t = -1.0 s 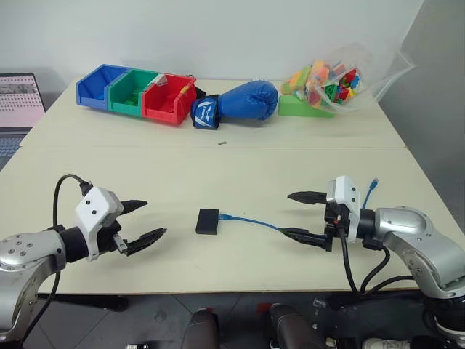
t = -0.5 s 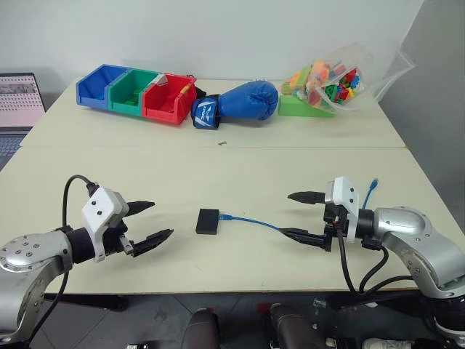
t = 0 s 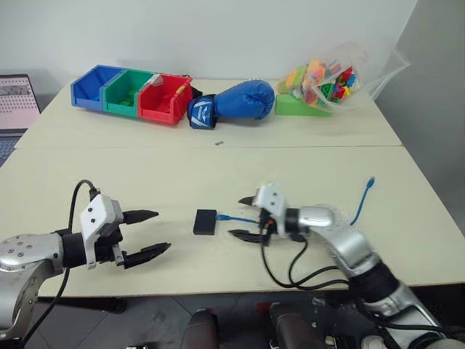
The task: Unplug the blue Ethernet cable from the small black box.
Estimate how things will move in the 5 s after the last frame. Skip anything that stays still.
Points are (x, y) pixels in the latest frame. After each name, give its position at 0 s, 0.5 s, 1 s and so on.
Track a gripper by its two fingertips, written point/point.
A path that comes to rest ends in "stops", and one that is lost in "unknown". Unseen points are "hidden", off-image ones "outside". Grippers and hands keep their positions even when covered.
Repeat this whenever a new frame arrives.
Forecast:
small black box: (207, 222) (209, 218) (210, 214) (208, 209) (207, 211) (207, 212) (206, 218) (209, 226) (210, 227) (210, 226) (207, 220)
blue Ethernet cable: (307, 222) (307, 221) (308, 220) (307, 213) (308, 211) (309, 212) (309, 217) (308, 223) (309, 223) (313, 223) (330, 217)
left gripper: (159, 214)/(171, 244) (165, 216)/(177, 246) (171, 219)/(182, 247) (194, 206)/(202, 224) (209, 207)/(213, 218) (210, 212)/(212, 217) (209, 220)/(211, 224) (213, 228)/(214, 234) (214, 229)/(214, 235) (214, 228)/(214, 234) (210, 221)/(211, 227)
right gripper: (238, 201)/(227, 231) (234, 205)/(228, 223) (230, 209)/(228, 214) (228, 196)/(228, 202) (227, 196)/(228, 202) (230, 197)/(232, 212) (233, 204)/(234, 229) (231, 209)/(227, 229) (228, 214)/(225, 229) (231, 215)/(230, 221) (259, 194)/(256, 199)

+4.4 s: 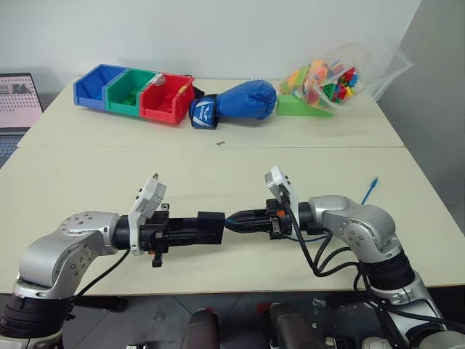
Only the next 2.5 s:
small black box: (211, 228) (207, 221) (204, 214) (199, 190) (177, 166) (169, 166)
blue Ethernet cable: (310, 224) (326, 218) (343, 212) (355, 210) stops
left gripper: (214, 230)/(215, 236) (211, 223)/(212, 228) (208, 216)/(209, 221) (201, 191)/(204, 196) (177, 165)/(181, 169) (162, 167)/(178, 171)
right gripper: (226, 220)/(225, 225) (254, 198)/(251, 203) (281, 177)/(278, 181) (301, 154)/(287, 163) (262, 169)/(245, 190) (250, 174)/(234, 200)

